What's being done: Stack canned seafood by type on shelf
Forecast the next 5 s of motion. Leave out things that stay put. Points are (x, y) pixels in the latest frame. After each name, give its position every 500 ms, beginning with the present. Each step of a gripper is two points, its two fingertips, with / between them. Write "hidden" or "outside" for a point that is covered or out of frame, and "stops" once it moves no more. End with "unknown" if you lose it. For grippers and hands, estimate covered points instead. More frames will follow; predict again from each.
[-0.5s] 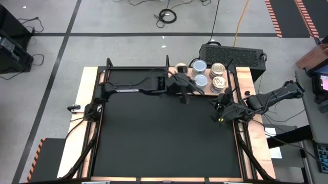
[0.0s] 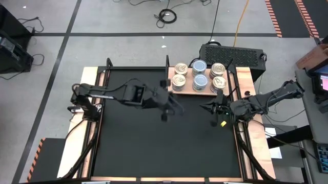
left gripper: (184, 110)/(181, 115) (167, 108)/(165, 111) (150, 106)/(149, 108) (137, 104)/(137, 106) (135, 106)/(135, 108) (135, 104)/(135, 105) (136, 99)/(136, 100) stops
right gripper: (199, 105)/(200, 104) (200, 108)/(200, 107) (200, 110)/(201, 109) (202, 109)/(202, 108) (204, 111)/(204, 110) (203, 111)/(204, 110) (206, 109)/(206, 107) stops

